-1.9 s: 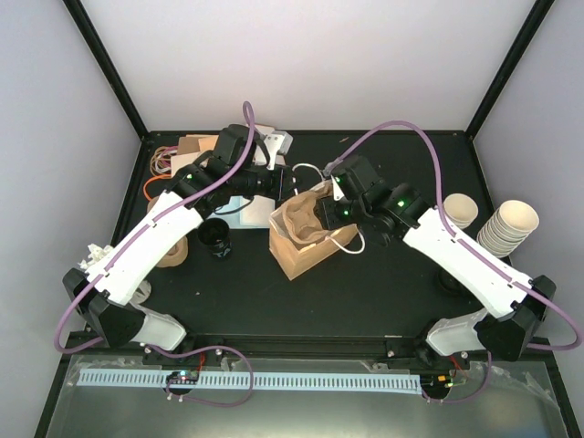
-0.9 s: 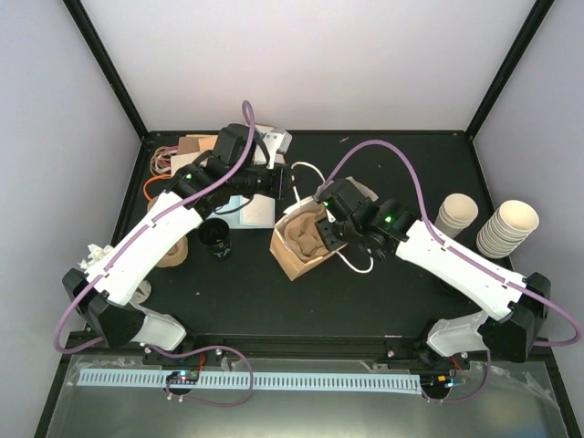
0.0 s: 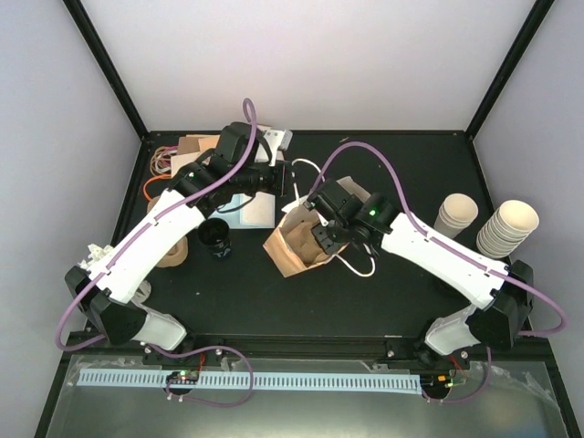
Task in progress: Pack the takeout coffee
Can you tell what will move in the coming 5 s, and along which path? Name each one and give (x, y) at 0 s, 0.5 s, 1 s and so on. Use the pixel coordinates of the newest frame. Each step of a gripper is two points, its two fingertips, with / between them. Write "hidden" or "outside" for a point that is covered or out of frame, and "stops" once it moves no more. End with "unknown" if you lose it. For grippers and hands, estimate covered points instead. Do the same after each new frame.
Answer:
brown paper bag with white handles: (313, 226) (308, 224) (304, 221) (301, 220) (299, 219) (296, 218) (293, 218) (290, 217) stops
brown pulp cup carrier: (309, 237) (306, 237) (303, 236) (299, 236) (298, 236) (295, 236) (293, 235) (291, 234) (290, 233) stops
left gripper: (296, 181)/(296, 175) (295, 178)/(295, 173) (294, 177)/(294, 172) (290, 182)/(288, 167) (277, 204)/(277, 196) (275, 206)/(274, 200) (273, 208)/(272, 202) (270, 209)/(269, 203) (263, 203)/(263, 197) (261, 198)/(261, 193) (259, 196)/(259, 192)
right gripper: (316, 240)/(321, 245) (310, 239)/(316, 245) (304, 237)/(309, 243) (299, 236)/(305, 242) (296, 237)/(301, 243) (292, 237)/(298, 242) (288, 236)/(294, 241) (284, 235)/(291, 241) (283, 235)/(289, 241) stops

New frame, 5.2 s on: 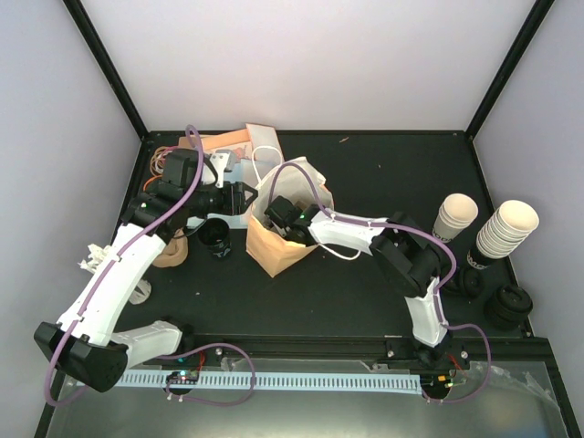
brown paper bag with white handles: (288, 218) (289, 218) (296, 222) (302, 226) (303, 230) (305, 239) (309, 244) (311, 240) (308, 234) (304, 234) (306, 246)
brown pulp cup carrier: (291, 227) (292, 226) (297, 231) (301, 234) (305, 238) (313, 243) (314, 245) (314, 245) (311, 245) (301, 238) (302, 238)
left gripper: (258, 195)/(258, 191) (258, 195)/(258, 191) (259, 196)/(259, 192) (261, 196)/(261, 193) (262, 197)/(262, 194) (266, 200)/(266, 196) (275, 207)/(275, 202) (295, 216)/(295, 210) (298, 211)/(299, 203) (289, 218)/(293, 209) (291, 241)/(295, 233)
right gripper: (280, 232)/(287, 237) (280, 232)/(287, 238) (286, 234)/(294, 241) (290, 236)/(300, 243) (290, 236)/(302, 245) (290, 230)/(303, 242) (293, 216)/(305, 228) (317, 202)/(327, 216) (336, 200)/(344, 215) (342, 219)/(350, 236) (342, 248)/(350, 265)

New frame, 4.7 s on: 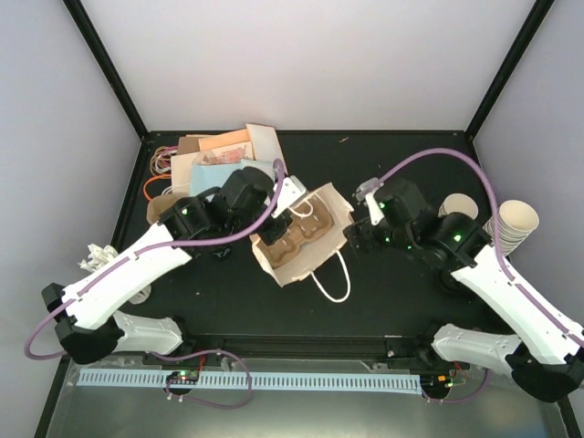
brown paper bag with white handles: (304, 235) (308, 256) (310, 262) (315, 245) (320, 228) (325, 211) (325, 211) (325, 211) (325, 211) (325, 211) (333, 214)
brown pulp cup carrier: (295, 232) (308, 244) (314, 248) (317, 240) (321, 231) (324, 223) (324, 223) (324, 223) (324, 223) (324, 223) (329, 225)
left gripper: (287, 228)/(291, 220) (296, 253)/(299, 245) (300, 255)/(304, 248) (309, 231)/(311, 223) (318, 206)/(319, 198) (326, 181)/(326, 172) (294, 181)/(294, 171) (266, 182)/(268, 173) (256, 189)/(257, 180) (245, 199)/(248, 191) (252, 210)/(255, 202)
right gripper: (345, 234)/(352, 250) (339, 261)/(349, 278) (342, 276)/(350, 294) (356, 246)/(361, 263) (369, 216)/(373, 233) (383, 185)/(384, 202) (403, 152)/(413, 171) (436, 162)/(443, 159) (435, 166)/(444, 161) (392, 165)/(398, 186) (392, 172)/(395, 190)

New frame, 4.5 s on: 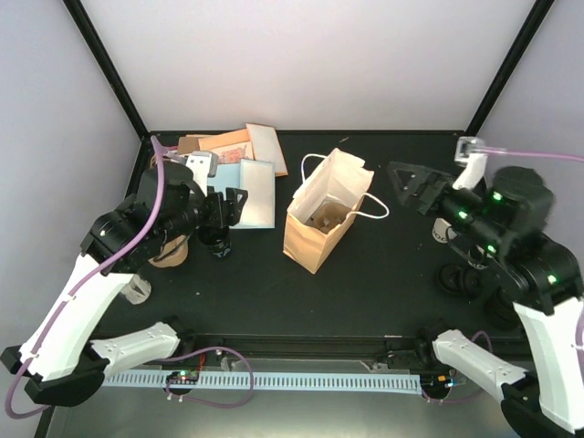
brown paper bag with white handles: (325, 211) (333, 214) (341, 218) (323, 219) (340, 219) stops
left gripper: (245, 200)/(247, 192) (253, 210)/(255, 203) (261, 221)/(263, 214) (272, 222)/(273, 216) (283, 217)/(284, 211) (287, 214)/(288, 209) (281, 216)/(282, 211) (276, 217)/(277, 213) stops
right gripper: (390, 165)/(395, 188) (392, 172)/(395, 190) (394, 180)/(395, 192) (375, 182)/(377, 193) (378, 173)/(382, 185) (396, 162)/(399, 177) (418, 178)/(424, 189) (433, 189)/(442, 198) (436, 194)/(445, 204) (436, 201)/(445, 209) (435, 200)/(444, 208)

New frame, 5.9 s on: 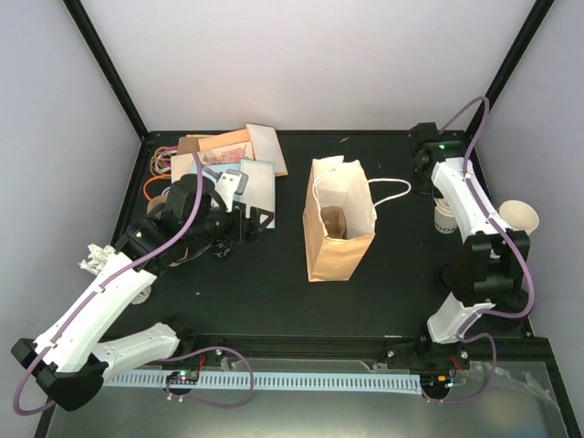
white paper cup: (448, 208) (447, 211) (440, 217) (441, 221) (443, 216) (440, 217) (445, 215) (448, 212) (428, 241) (408, 270) (392, 279)
short stack of white paper cups: (447, 214) (446, 216) (439, 221) (439, 224) (442, 220) (438, 220) (441, 221) stops
left gripper: (274, 218)/(274, 214) (274, 218)/(274, 214) (274, 218)/(274, 214) (275, 219)/(275, 214) (274, 218)/(275, 214) (275, 218)/(276, 214) (275, 218)/(276, 213) (278, 218)/(279, 213) (295, 222)/(296, 217) (312, 226)/(313, 221) (325, 212)/(325, 205)
right gripper: (433, 193)/(441, 198) (431, 197)/(439, 202) (428, 204)/(436, 210) (428, 209)/(437, 216) (429, 205)/(436, 211) (430, 208)/(440, 215) (432, 204)/(441, 211) (434, 202)/(442, 210) (414, 230)/(423, 237) (394, 258)/(405, 265) (380, 272)/(391, 278)

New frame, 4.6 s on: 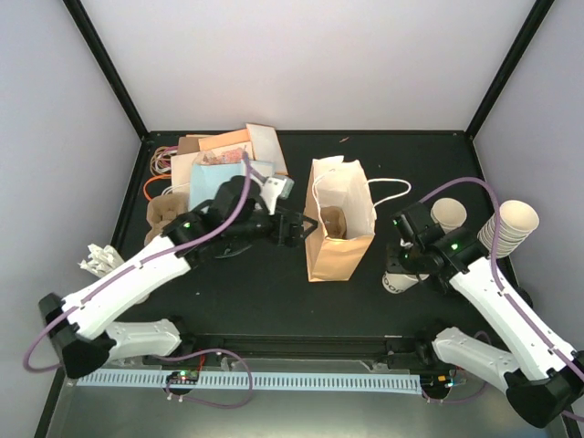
brown paper bag with white handles: (339, 219) (339, 219) (333, 216) (309, 200) (315, 192) (321, 185) (327, 182) (316, 189) (320, 192) (327, 189) (334, 187)
brown pulp cup carrier: (331, 230) (331, 230) (326, 227) (303, 213) (308, 206) (313, 199) (320, 196) (306, 202) hidden hidden hidden
white paper cup: (403, 277) (390, 279) (384, 277) (372, 273) (354, 268) (335, 263) stops
left gripper: (317, 227)/(318, 222) (326, 208)/(326, 201) (323, 191)/(323, 183) (308, 169)/(308, 162) (309, 160)/(309, 153) (311, 151)/(311, 144) (319, 148)/(319, 141) (319, 147)/(319, 141) (318, 148)/(318, 142) (321, 144)/(321, 138) (324, 140)/(324, 134)
right gripper: (389, 266)/(401, 272) (379, 273)/(389, 279) (372, 276)/(383, 282) (359, 278)/(371, 284) (339, 282)/(351, 283) (319, 286)/(331, 282) (318, 291)/(330, 287) (319, 288)/(331, 285) (320, 228)/(329, 248) (342, 194)/(350, 211) (363, 167)/(369, 181)

